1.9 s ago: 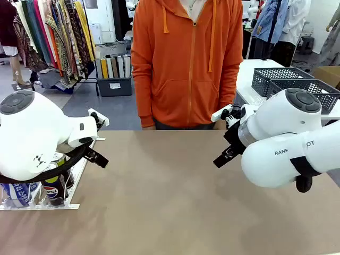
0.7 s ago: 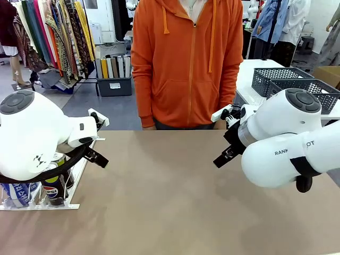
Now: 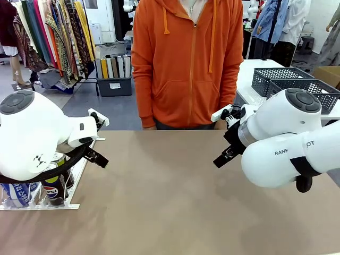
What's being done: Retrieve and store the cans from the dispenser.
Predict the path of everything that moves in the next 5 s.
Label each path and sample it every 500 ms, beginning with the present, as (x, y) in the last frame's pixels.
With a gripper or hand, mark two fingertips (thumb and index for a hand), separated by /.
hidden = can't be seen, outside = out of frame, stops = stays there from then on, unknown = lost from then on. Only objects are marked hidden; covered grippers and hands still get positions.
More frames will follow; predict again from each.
dark gray plastic basket: (305, 97) (305, 97) (305, 97) (305, 97) (305, 97) (298, 108) (286, 124) (254, 152) (257, 157) (259, 161) (259, 161)
hand on the left: (156, 136)/(152, 143) (156, 136)/(152, 143) outside outside (290, 87)/(297, 98) (271, 96)/(279, 107) (250, 106)/(256, 117) (219, 120)/(216, 135) (209, 117)/(208, 130) (191, 119)/(192, 128) (147, 137)/(143, 144)
hand on the right: (215, 130)/(218, 137) (215, 130)/(218, 137) (222, 125)/(223, 131) (237, 110)/(239, 113) (263, 79)/(273, 78) (266, 85)/(273, 88) (267, 95)/(272, 100) (258, 121)/(264, 121) (247, 120)/(252, 123) (234, 121)/(237, 126) (210, 129)/(212, 135)
robot's left gripper: (105, 166)/(87, 155) (123, 175)/(104, 173) (79, 116)/(70, 136) outside outside outside outside (44, 149)/(13, 151) (46, 151)/(16, 154) (63, 167)/(33, 171) (66, 173)/(36, 177)
robot's right gripper: (234, 152)/(217, 165) (233, 172)/(214, 173) (266, 155)/(257, 134) outside outside stops

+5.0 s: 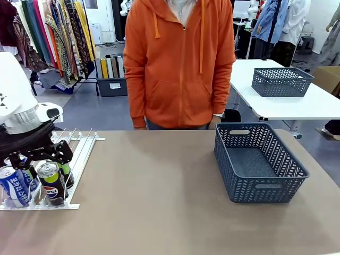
black Pepsi can: (53, 184) (53, 184) (52, 184) (48, 178) (33, 147) (32, 126) (83, 132) (135, 137) (167, 154) (171, 161) (171, 163)
black Pepsi can: (60, 169) (60, 169) (60, 169) (59, 171) (55, 178) (52, 184) stops
hand on the left: (147, 137)/(143, 144) outside outside outside outside outside outside (169, 134)/(166, 142) outside outside outside
hand on the right: (210, 129)/(212, 135) (207, 131)/(210, 137) (208, 131)/(211, 137) (212, 129)/(215, 135) (221, 127)/(223, 135) (227, 128)/(229, 135) stops
robot's left gripper: (66, 173)/(36, 177) (66, 173)/(37, 177) (60, 175)/(40, 176) (60, 173)/(40, 175) (40, 131)/(16, 133) (29, 113)/(3, 115) (31, 114)/(6, 116) (121, 123)/(100, 122) (182, 148)/(165, 143) (181, 156)/(165, 152) (180, 158)/(164, 154)

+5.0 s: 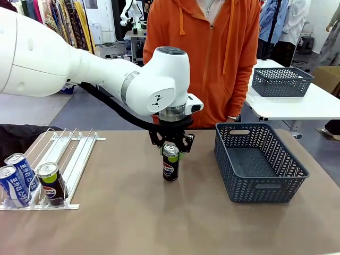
black Pepsi can: (171, 163) (171, 164) (171, 164) (171, 164) (200, 138) (238, 134) (251, 143) stops
hand on the left: outside outside (192, 116)/(192, 126) (185, 147)/(177, 155) (208, 128)/(206, 135) (243, 119)/(250, 128) (255, 129)/(264, 138) (205, 110)/(209, 116) (152, 133)/(149, 141) (138, 135)/(133, 142) outside
hand on the right: (226, 127)/(228, 134) (226, 127)/(228, 134) (225, 127)/(227, 134) (224, 126)/(226, 133) (224, 125)/(226, 132) outside outside (217, 126)/(220, 134) (206, 129)/(209, 135) stops
robot's left gripper: (180, 158)/(164, 154) (186, 151)/(162, 145) (182, 117)/(153, 113) (115, 78)/(92, 91) (18, 69)/(24, 101) (13, 74)/(21, 107) (12, 73)/(20, 106) (15, 77)/(20, 110) (46, 135)/(20, 145) (43, 144)/(15, 150) (55, 153)/(26, 158)

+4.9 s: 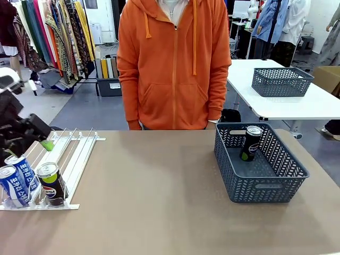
black Pepsi can: (52, 184) (52, 184) (52, 184) (52, 184) (51, 184) (48, 179) (33, 163) (32, 151) (65, 155) (118, 162) (156, 167)
hand on the right: (206, 132)/(209, 138) (208, 130)/(211, 137) (214, 129)/(217, 135) (227, 130)/(229, 136) (234, 131)/(236, 138) (229, 132)/(231, 138) (225, 132)/(227, 138) (223, 132)/(225, 139) outside outside outside
robot's left gripper: (51, 149)/(23, 155) (59, 167)/(30, 171) (63, 176)/(34, 180) (64, 178)/(36, 180) (62, 180)/(43, 182) (62, 180)/(42, 182) (40, 150)/(18, 151) (34, 148)/(10, 150) (39, 150)/(16, 152) (134, 159)/(115, 155) (169, 165)/(153, 162)

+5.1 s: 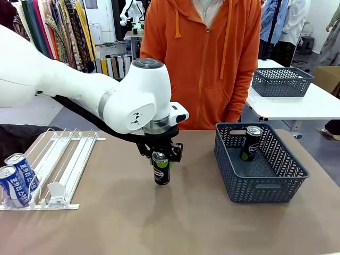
black Pepsi can: (161, 167) (164, 169) (163, 169) (163, 169) (164, 169) (228, 124) (237, 146) (239, 150) stops
hand on the left: outside outside outside (189, 123)/(186, 126) (174, 160)/(161, 166) (232, 107)/(234, 118) (244, 131)/(246, 140) (202, 120)/(200, 125) outside outside (154, 130)/(150, 137)
hand on the right: outside outside outside outside (226, 129)/(228, 135) outside outside (218, 129)/(220, 135) (212, 129)/(215, 136) (207, 131)/(210, 137) (210, 128)/(212, 134)
robot's left gripper: (171, 167)/(155, 163) (173, 168)/(157, 164) (176, 156)/(152, 151) (126, 123)/(96, 122) (11, 106)/(2, 125) outside outside outside outside outside outside

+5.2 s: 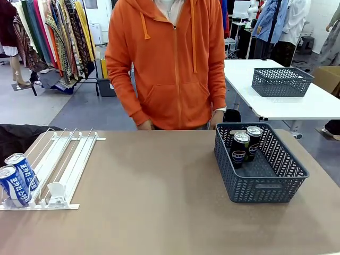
dark gray plastic basket: (259, 161) (259, 161) (260, 160) (276, 127) (300, 101) (302, 97) (307, 97) stops
black Pepsi can: (251, 143) (251, 143) (251, 143) (260, 119) (288, 98) (293, 96) (298, 95) stops
black Pepsi can: (239, 150) (239, 150) (239, 150) (253, 123) (294, 103) (304, 100) (309, 99) stops
blue Pocari Sweat can: (14, 186) (14, 186) (14, 186) (14, 186) (13, 187) (11, 185) (4, 175) hidden hidden hidden (157, 163)
blue Pocari Sweat can: (23, 173) (23, 173) (23, 173) (23, 173) (23, 173) (23, 173) (21, 178) (15, 186) stops
hand on the left: (154, 130)/(150, 137) (200, 116)/(202, 131) (220, 126)/(220, 143) (239, 108)/(244, 118) (286, 98)/(290, 102) (297, 94)/(302, 100) (272, 97)/(274, 109) (170, 131)/(166, 139) (158, 132)/(154, 140) outside outside
hand on the right: (211, 127)/(214, 133) (252, 116)/(259, 121) (260, 125)/(268, 127) (259, 97)/(269, 99) (266, 83)/(275, 81) (266, 81)/(274, 80) (261, 90)/(269, 87) (228, 126)/(232, 129) (217, 128)/(221, 133) (216, 127)/(218, 133) (221, 125)/(222, 130)
robot's left gripper: outside (24, 168)/outside (28, 181)/outside (27, 183)/outside (21, 185)/(1, 186) (20, 185)/(2, 186) outside outside outside (62, 129)/(42, 128) (165, 154)/(150, 151)

